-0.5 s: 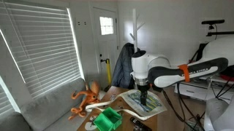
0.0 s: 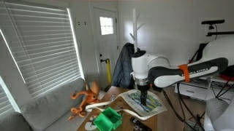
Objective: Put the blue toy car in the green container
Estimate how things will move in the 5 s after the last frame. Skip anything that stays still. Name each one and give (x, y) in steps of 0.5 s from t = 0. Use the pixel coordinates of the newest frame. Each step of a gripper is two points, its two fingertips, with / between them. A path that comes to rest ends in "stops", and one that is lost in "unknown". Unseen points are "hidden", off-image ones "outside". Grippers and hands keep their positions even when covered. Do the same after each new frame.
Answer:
gripper: (146, 94)/(145, 104) (146, 94)/(145, 104) (140, 95)/(141, 106) (132, 97)/(135, 109) (123, 108)/(127, 121) outside outside outside (136, 130)/outside outside outside

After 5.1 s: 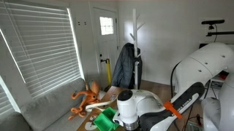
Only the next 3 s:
blue toy car: hidden hidden (118, 126) (116, 121) (114, 115) hidden hidden
gripper: outside outside (120, 127)/outside (113, 114)/(111, 117) (114, 112)/(111, 114) (116, 112)/(110, 114) (112, 104)/(102, 109)

